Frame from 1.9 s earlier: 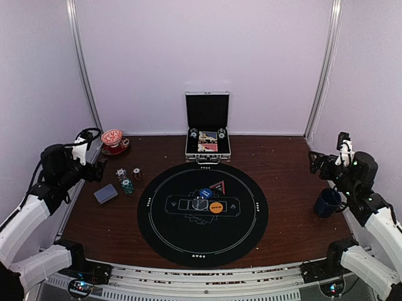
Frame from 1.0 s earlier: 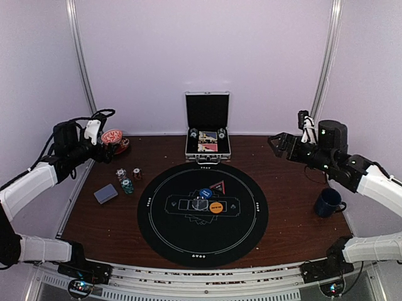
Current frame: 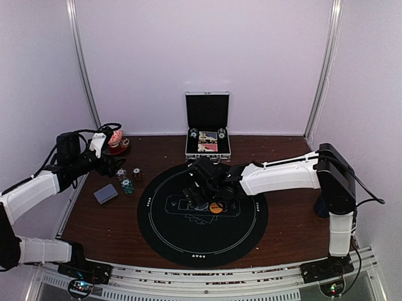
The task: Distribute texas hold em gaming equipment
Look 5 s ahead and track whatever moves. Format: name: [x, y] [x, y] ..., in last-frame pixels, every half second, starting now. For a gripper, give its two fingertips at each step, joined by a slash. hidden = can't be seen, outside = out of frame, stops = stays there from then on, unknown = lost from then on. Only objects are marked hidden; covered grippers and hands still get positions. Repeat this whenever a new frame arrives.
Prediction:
clear round dealer button: [200, 204] hidden hidden hidden hidden [199, 253] [199, 258] stops
right gripper: [192, 208]/[187, 190] [196, 215]/[192, 196] [198, 218]/[195, 197] [199, 214]/[197, 198] [204, 230]/[202, 215] [200, 260]/[199, 245] [202, 265]/[199, 250] [202, 268]/[199, 250] [205, 265]/[200, 246] [197, 210]/[193, 191] [200, 210]/[196, 191]

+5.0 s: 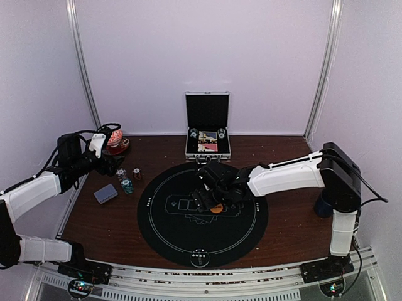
right gripper: [200, 210]/[197, 192] [202, 208]/[198, 191] [202, 203]/[200, 188] [200, 203]/[198, 189] [198, 205]/[195, 191] [193, 207]/[190, 193] [164, 210]/[163, 196] [153, 210]/[152, 197] [145, 211]/[145, 197] [141, 212]/[143, 195] [177, 207]/[175, 190]

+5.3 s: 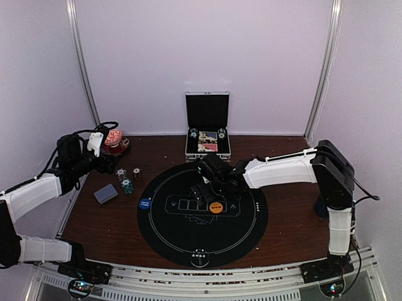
orange big blind button: [216, 207] hidden hidden hidden hidden hidden hidden hidden hidden hidden [260, 208]
right gripper: [200, 204]/[195, 187] [210, 219]/[207, 201] [213, 217]/[211, 200] [214, 216]/[212, 200] [215, 216]/[213, 202] [215, 217]/[213, 202] [223, 217]/[220, 202] [244, 214]/[241, 200] [258, 215]/[256, 200] [254, 212]/[251, 195] [234, 206]/[231, 188]

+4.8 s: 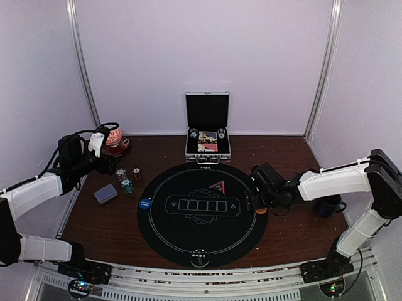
right gripper: [251, 210]/[248, 192] [214, 200]/[210, 183] [210, 203]/[207, 187] [217, 194]/[213, 179] [221, 188]/[218, 174] [219, 192]/[216, 177] [216, 198]/[213, 182] [218, 199]/[216, 184] [220, 191]/[218, 177] [222, 186]/[220, 171] [222, 185]/[221, 171]

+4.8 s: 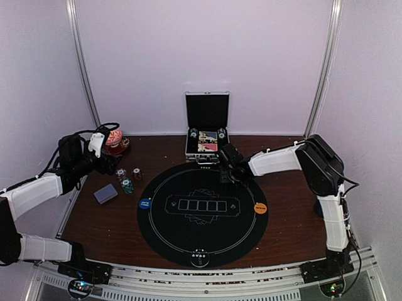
left gripper: [113, 172]/[122, 155] [113, 169]/[123, 153] [112, 167]/[124, 151] [111, 165]/[124, 150] [113, 171]/[124, 160] [115, 175]/[125, 166] [116, 176]/[126, 169] stops
right gripper: [223, 182]/[222, 168] [220, 193]/[218, 177] [216, 204]/[215, 185] [213, 214]/[211, 194] [212, 216]/[210, 196] stops

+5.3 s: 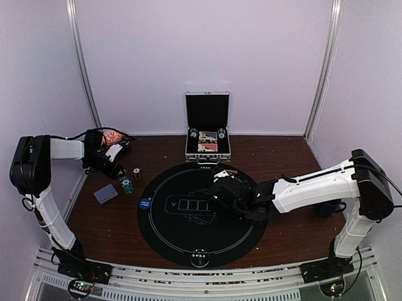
blue and white poker chip stack: [121, 172] [121, 172] [125, 176] [128, 180] [133, 189] [142, 209] [143, 210] [143, 212] stops
left gripper: [119, 176]/[125, 170] [119, 176]/[124, 170] [123, 180]/[128, 173] [126, 184]/[132, 177] [132, 194]/[137, 186] [140, 214]/[145, 205] [141, 215]/[146, 206] [141, 217]/[146, 208] [141, 218]/[147, 209] [140, 212]/[150, 196] [139, 207]/[153, 184]

